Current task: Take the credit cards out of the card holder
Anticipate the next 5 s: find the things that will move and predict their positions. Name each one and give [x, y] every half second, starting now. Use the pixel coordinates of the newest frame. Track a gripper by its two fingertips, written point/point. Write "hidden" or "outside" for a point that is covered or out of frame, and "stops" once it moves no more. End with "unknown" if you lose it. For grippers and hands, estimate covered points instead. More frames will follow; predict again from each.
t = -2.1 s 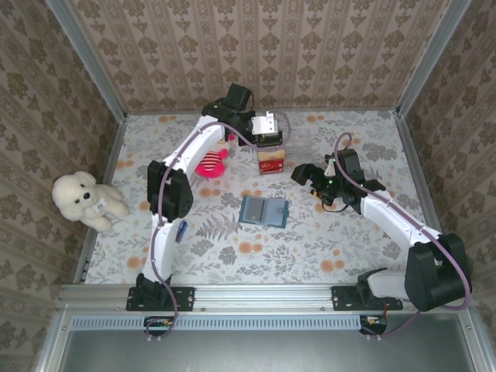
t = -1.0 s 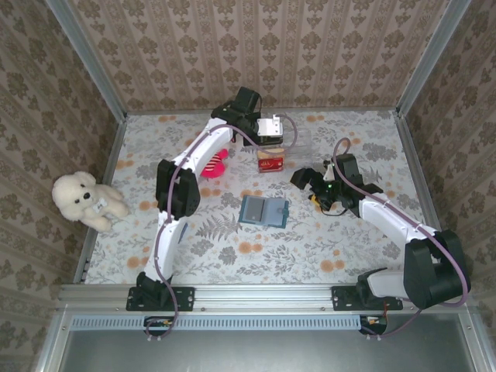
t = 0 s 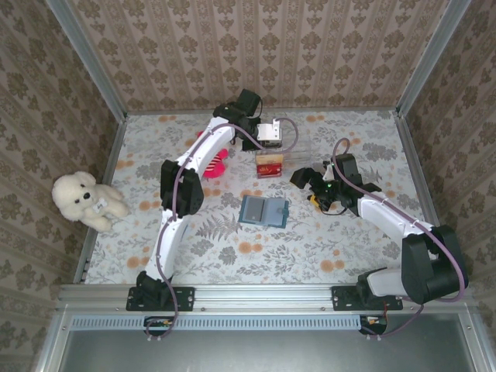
robot's left gripper: [263, 145]/[263, 145] [265, 143]/[265, 143] [266, 139]/[267, 143] [263, 136]/[264, 144] [221, 122]/[241, 139] [193, 169]/[217, 168] [199, 173]/[221, 168] [206, 181]/[223, 176] [238, 201]/[246, 198] [249, 205]/[257, 202] [256, 205]/[262, 203]
robot's right gripper: [291, 181]/[308, 197] [291, 181]/[307, 197] [290, 181]/[306, 197] [291, 182]/[306, 198] [271, 194]/[295, 201] [250, 211]/[276, 210] [254, 214]/[280, 212] [263, 212]/[283, 212] [268, 210]/[284, 211] stops

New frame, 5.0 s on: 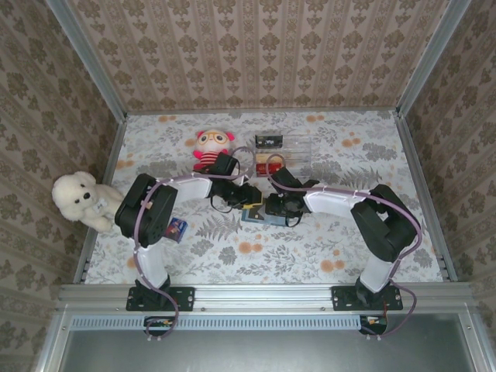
robot's left gripper: [256, 205]/[262, 203] [256, 209]/[262, 206] [264, 208]/[269, 206] [275, 210]/[277, 210] [267, 196]/[271, 195] [238, 199]/[246, 195] [246, 201]/[251, 200] [248, 207]/[251, 205] stops
robot's right gripper: [271, 209]/[281, 211] [273, 209]/[285, 211] [281, 194]/[298, 201] [290, 194]/[308, 202] [290, 197]/[304, 204] [270, 202]/[277, 205] [265, 205]/[270, 207] stops

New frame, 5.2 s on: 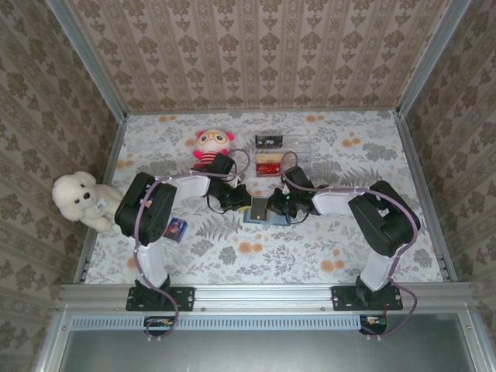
plain black card: [259, 208] [261, 210] [260, 210] [260, 210] [261, 210] [264, 210] [271, 207] [272, 197] [268, 182] [266, 176] [262, 176]
robot's left gripper: [249, 207]/[250, 207] [249, 208]/[250, 207] [249, 208]/[250, 207] [246, 207]/[248, 206] [253, 205]/[254, 205] [251, 207]/[252, 207] [251, 207]/[253, 207] [252, 203]/[259, 200] [247, 195]/[257, 186] [254, 184]/[257, 179] [257, 179]/[257, 179]
robot's right gripper: [267, 208]/[268, 208] [268, 208]/[272, 210] [266, 209]/[270, 211] [267, 209]/[269, 209] [268, 208]/[269, 209] [273, 209]/[273, 209] [278, 207]/[278, 207] [285, 201]/[285, 201] [277, 182]/[277, 182] [273, 177]/[273, 177] [272, 176]/[272, 176]

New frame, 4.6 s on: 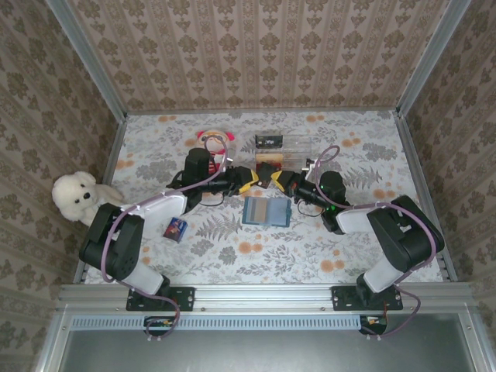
plain black card: [265, 175] [262, 176] [259, 171] [263, 139] [267, 133] [269, 138] stops
robot's left gripper: [255, 183]/[257, 179] [256, 179]/[257, 179] [249, 178]/[250, 178] [254, 142]/[254, 142] [257, 133]/[257, 133] [256, 138]/[256, 138] [258, 139]/[258, 139] [257, 140]/[257, 140] [261, 142]/[261, 142] [262, 138]/[262, 145] [247, 109]/[254, 123]
robot's right gripper: [272, 176]/[272, 176] [272, 176]/[272, 176] [279, 176]/[290, 187] [289, 189]/[309, 200] [290, 189]/[311, 201] [288, 186]/[310, 198] [287, 187]/[308, 199] [286, 189]/[307, 201] stops

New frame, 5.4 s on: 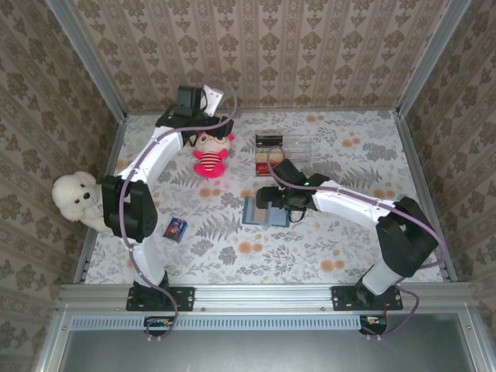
robot's left gripper: [209, 115]/[228, 124] [180, 140]/[207, 141] [179, 160]/[205, 156] [184, 173]/[208, 168] [226, 195]/[241, 192] [251, 204]/[256, 202] [254, 211]/[256, 210] [254, 211]/[256, 210] [269, 207]/[271, 206] [276, 213]/[278, 213] [275, 208]/[278, 208]
robot's right gripper: [262, 201]/[289, 203] [255, 214]/[281, 210] [258, 213]/[279, 210] [266, 211]/[283, 209] [268, 210]/[282, 209] [269, 210]/[281, 209] [271, 210]/[282, 210] [282, 207]/[295, 208] [283, 197]/[306, 202] [293, 197]/[319, 205] [289, 196]/[314, 205]

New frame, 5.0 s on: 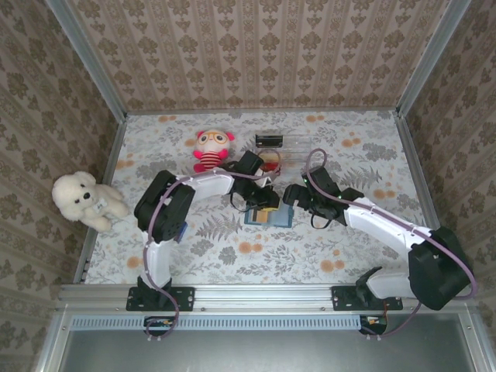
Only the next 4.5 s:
robot's left gripper: [275, 209]/[278, 208] [242, 193]/[248, 191] [243, 203]/[247, 202] [248, 206]/[250, 205] [249, 208]/[250, 208] [249, 209]/[250, 209] [249, 209]/[250, 209] [248, 208]/[248, 208] [252, 207]/[253, 207] [252, 209]/[252, 209]
robot's right gripper: [289, 196]/[314, 205] [270, 196]/[287, 201] [264, 204]/[270, 206] [265, 206]/[269, 207] stops

